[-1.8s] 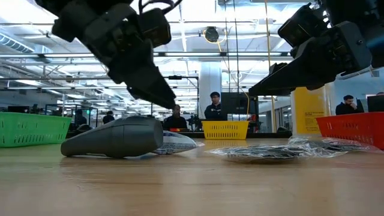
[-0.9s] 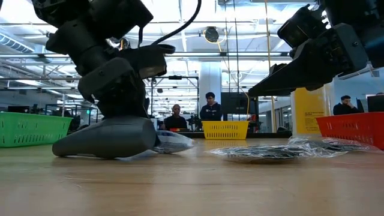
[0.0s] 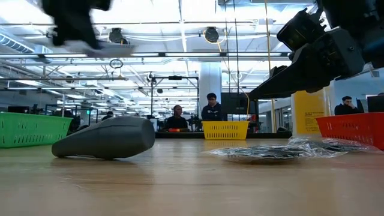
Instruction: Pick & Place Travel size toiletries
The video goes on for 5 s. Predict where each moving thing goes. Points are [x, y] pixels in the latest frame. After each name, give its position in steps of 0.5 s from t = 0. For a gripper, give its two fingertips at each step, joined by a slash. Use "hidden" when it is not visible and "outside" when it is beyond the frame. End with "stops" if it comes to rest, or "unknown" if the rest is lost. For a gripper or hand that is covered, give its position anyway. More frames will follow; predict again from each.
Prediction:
white printed packet: [100, 49] [29, 79] hidden hidden hidden hidden hidden hidden hidden hidden hidden
black oval item in clear wrapper: [333, 145] [333, 145] [333, 145] [333, 145] [333, 145] [331, 145] [328, 145] [318, 146] [318, 146] [312, 147] [269, 116]
robot's left gripper: [101, 53]/[101, 52] [31, 79]/[32, 79] [15, 106]/[18, 107] [11, 103]/[22, 108] [113, 67]/[120, 60] [184, 56]/[189, 51] [192, 73]/[199, 68] [191, 71]/[200, 60] [196, 73]/[204, 61] [196, 71]/[204, 60] [201, 63]/[208, 51]
robot's right gripper: [258, 90]/[249, 96] [256, 90]/[248, 96] [256, 90]/[248, 96] [256, 89]/[248, 96] [283, 71]/[257, 79] [318, 121]/[305, 116] [306, 140]/[298, 138] [279, 128]/[276, 128] [265, 109]/[265, 109] [284, 144]/[276, 145] [249, 110]/[249, 110]

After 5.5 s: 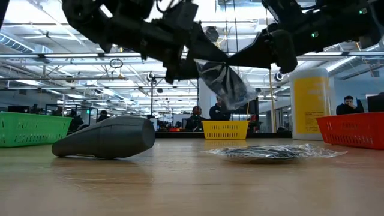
black oval item in clear wrapper: [226, 85] [219, 85] [173, 77] [138, 100] [132, 116] hidden hidden hidden hidden hidden hidden
black oval item in clear wrapper: [269, 153] [269, 153] [269, 153] [269, 153] [269, 153] [269, 153] [269, 153] [269, 153] [265, 153] [252, 147] [228, 133]
robot's left gripper: [215, 71]/[225, 57] [217, 77]/[221, 72] [164, 63]/[165, 63] [139, 101]/[138, 102] [127, 102]/[124, 107] [128, 107]/[131, 107] [133, 127]/[133, 127] [135, 92]/[136, 92] [172, 57]/[172, 57] [193, 56]/[193, 55] [206, 47]/[199, 45]
robot's right gripper: [227, 62]/[227, 62] [228, 65]/[228, 65] [238, 44]/[240, 43] [239, 47]/[240, 46] [240, 52]/[242, 50] [240, 53]/[241, 51] [240, 58]/[242, 56] [241, 60]/[242, 58] [303, 120]/[267, 118] [290, 156]/[266, 144] [249, 130]/[248, 129]

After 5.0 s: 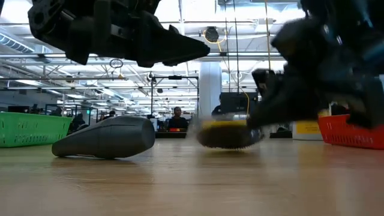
black oval item in clear wrapper: [228, 133] [218, 78] [218, 78] [169, 76] [130, 78] [130, 99] [128, 107] [131, 113] [132, 120] hidden hidden
robot's left gripper: [206, 47]/[199, 45] [200, 63]/[201, 66] [201, 67]/[202, 67] [156, 40]/[157, 39] [129, 69]/[129, 69] [131, 92]/[131, 93] [128, 95]/[128, 95] [129, 107]/[129, 106] [133, 113]/[133, 113] [140, 98]/[141, 97] [137, 115]/[137, 115]
robot's right gripper: [249, 130]/[248, 129] [231, 58]/[231, 58] [231, 57]/[231, 57] [251, 45]/[245, 52] [252, 47]/[246, 53] [253, 49]/[247, 55] [251, 51]/[246, 57] [250, 52]/[246, 58] [250, 52]/[246, 58] [250, 53]/[246, 59] [258, 60]/[254, 66]

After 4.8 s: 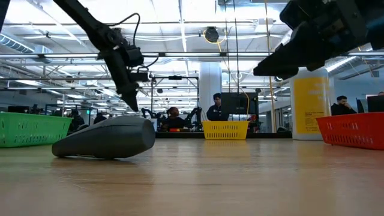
dark gray bottle: [105, 138] [105, 138] [105, 138] [105, 138] [105, 138] [102, 139] [115, 138] [181, 138] [188, 134] [200, 115] [210, 114]
robot's left gripper: [138, 110]/[138, 110] [137, 121]/[137, 121] [147, 85]/[147, 85] [121, 71]/[121, 71] [70, 73]/[69, 72] [102, 89]/[101, 89] [117, 84]/[117, 83] [116, 71]/[115, 70] [116, 71]/[115, 71] [116, 72]/[115, 71] [124, 74]/[124, 73]
robot's right gripper: [258, 65]/[253, 70] [258, 57]/[253, 64] [258, 55]/[252, 60] [226, 56]/[218, 66] [122, 81]/[135, 94] [100, 125]/[120, 129] [118, 140]/[129, 138] [193, 132]/[195, 130] [204, 142]/[203, 139] [204, 130]/[203, 128] [238, 79]/[242, 79]

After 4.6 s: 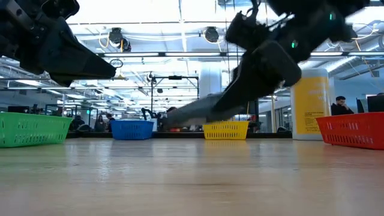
dark gray bottle: [202, 112] [212, 114] [222, 117] hidden hidden hidden hidden hidden hidden hidden hidden
robot's left gripper: [116, 72]/[115, 71] [128, 76]/[128, 75] [142, 81]/[142, 81] [142, 82]/[142, 81] [142, 82]/[142, 81] [141, 81]/[142, 80] [156, 74]/[157, 73] [167, 57]/[168, 56] [128, 37]/[128, 36] [111, 35]/[111, 34] [101, 41]/[100, 40]
robot's right gripper: [210, 113]/[210, 111] [239, 84]/[243, 84] [230, 110]/[233, 110] [231, 118]/[234, 118] [228, 103]/[233, 106] [278, 49]/[272, 60] [312, 30]/[312, 31] [315, 39]/[315, 39] [311, 45]/[311, 45] stops

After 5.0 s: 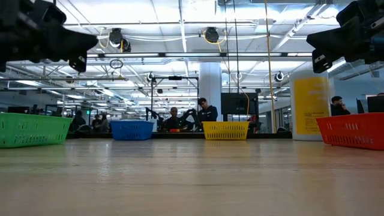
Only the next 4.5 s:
robot's left gripper: [101, 41]/[100, 40] [84, 48]/[83, 47] [88, 51]/[88, 50] stops
robot's right gripper: [311, 46]/[311, 46] [311, 46]/[311, 46] [311, 46]/[311, 46] [311, 46]/[311, 46] [311, 46]/[311, 46] [315, 60]/[315, 60] [311, 61]/[311, 61] [311, 57]/[310, 57] stops

